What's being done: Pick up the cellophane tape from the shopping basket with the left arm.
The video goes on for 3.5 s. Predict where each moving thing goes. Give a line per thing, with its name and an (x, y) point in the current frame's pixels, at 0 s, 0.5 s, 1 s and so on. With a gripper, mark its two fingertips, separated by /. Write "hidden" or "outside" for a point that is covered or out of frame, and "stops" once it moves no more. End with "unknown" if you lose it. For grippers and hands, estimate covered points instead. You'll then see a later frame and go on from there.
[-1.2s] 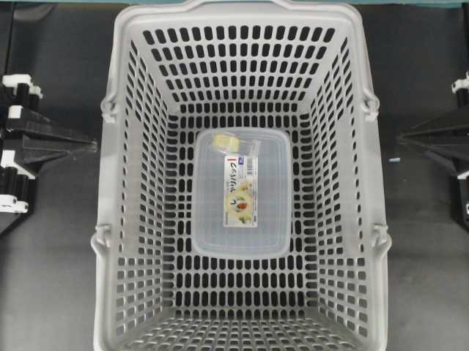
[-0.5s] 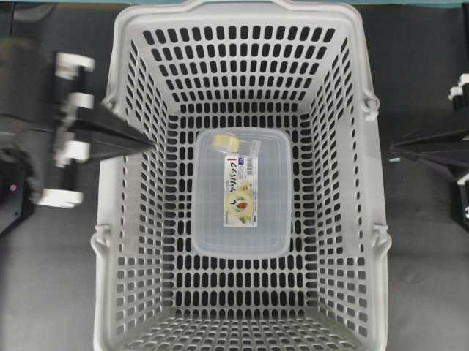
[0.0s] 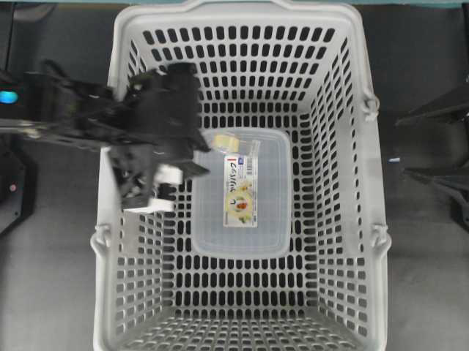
small yellowish cellophane tape roll: (239, 203) (239, 203) (239, 203) (239, 203) (239, 203) (241, 202) (251, 194) (254, 190)
robot's left gripper: (208, 146)/(206, 173) (244, 154)/(241, 207) (243, 170)/(238, 220) (243, 179)/(237, 228) (245, 180)/(239, 226) (253, 202)/(251, 216) (260, 186)/(258, 203) (264, 183)/(262, 201)

